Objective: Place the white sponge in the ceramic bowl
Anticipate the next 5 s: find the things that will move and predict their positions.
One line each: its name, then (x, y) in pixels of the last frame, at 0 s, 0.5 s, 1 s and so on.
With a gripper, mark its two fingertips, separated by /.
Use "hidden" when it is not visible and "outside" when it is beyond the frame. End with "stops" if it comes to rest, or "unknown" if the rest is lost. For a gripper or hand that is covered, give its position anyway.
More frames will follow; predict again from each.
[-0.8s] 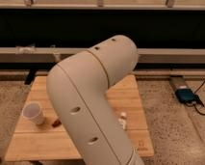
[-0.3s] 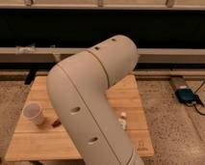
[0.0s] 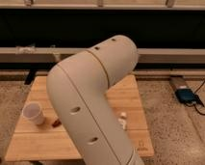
robot's right gripper: (78, 97)/(95, 96) (78, 97)/(95, 96) (78, 97)/(95, 96) (78, 97)/(95, 96) (78, 97)/(96, 96) (85, 107)/(104, 108) (91, 115)/(109, 120) (95, 117)/(111, 124) (96, 119)/(112, 127) (94, 119)/(110, 127) (97, 119)/(103, 122)

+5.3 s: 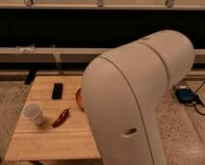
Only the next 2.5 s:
robot's right gripper: (100, 115)/(101, 116) (101, 103)/(102, 104) (99, 89)/(102, 90) (91, 86)/(105, 90) (87, 87)/(106, 91) (86, 87)/(104, 92)

